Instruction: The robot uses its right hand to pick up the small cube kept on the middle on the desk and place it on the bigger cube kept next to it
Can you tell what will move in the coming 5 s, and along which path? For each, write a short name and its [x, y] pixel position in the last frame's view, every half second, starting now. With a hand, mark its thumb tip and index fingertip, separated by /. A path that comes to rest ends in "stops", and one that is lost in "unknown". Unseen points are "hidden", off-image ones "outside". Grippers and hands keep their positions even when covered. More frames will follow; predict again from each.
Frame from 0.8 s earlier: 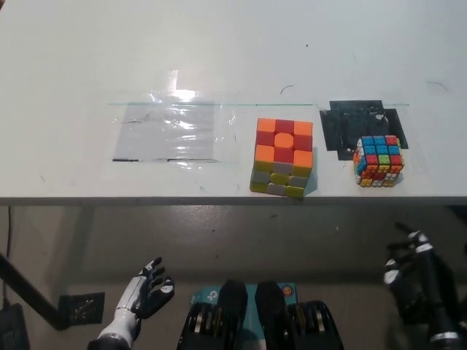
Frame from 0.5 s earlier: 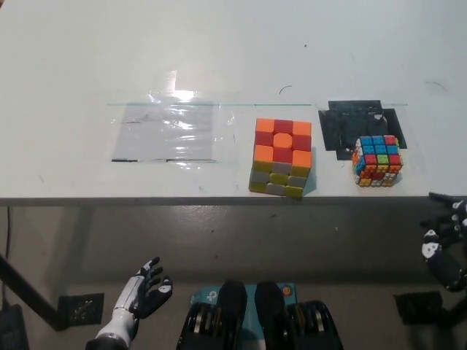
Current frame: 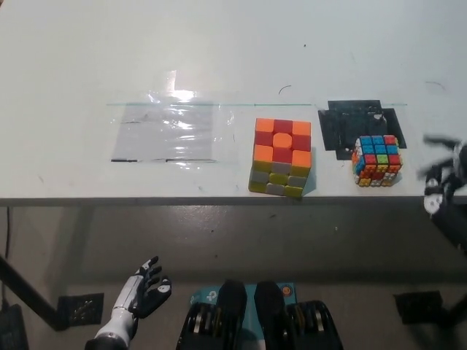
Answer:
small multicolored puzzle cube: [378, 160] [378, 160] [378, 160] [378, 160] [378, 160] [372, 153] [365, 148] [367, 142] [368, 141] [347, 113] [318, 94]
right robot hand: [432, 177]/[424, 139] [377, 201]/[390, 115] [367, 193]/[376, 110] [357, 184]/[364, 107] [355, 183]/[366, 128] [347, 169]/[360, 123] [339, 158]/[341, 110] [342, 151]/[350, 118] [342, 151]/[350, 122] [319, 115]/[319, 94] [289, 93]/[283, 72]

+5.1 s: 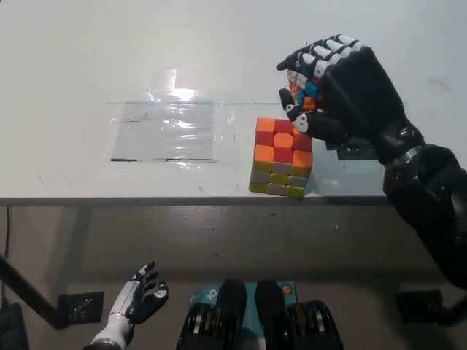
small multicolored puzzle cube: [312, 90] [303, 113] [294, 128] [285, 131] [287, 130] [285, 129] [282, 126] stops
right robot hand: [283, 90]/[277, 68] [274, 112]/[269, 92] [266, 128]/[263, 110] [256, 131]/[252, 113] [259, 131]/[255, 110] [251, 147]/[249, 82] [255, 168]/[246, 93] [253, 166]/[241, 90] [264, 154]/[255, 60] [337, 163]/[352, 72] [390, 219]/[415, 160]

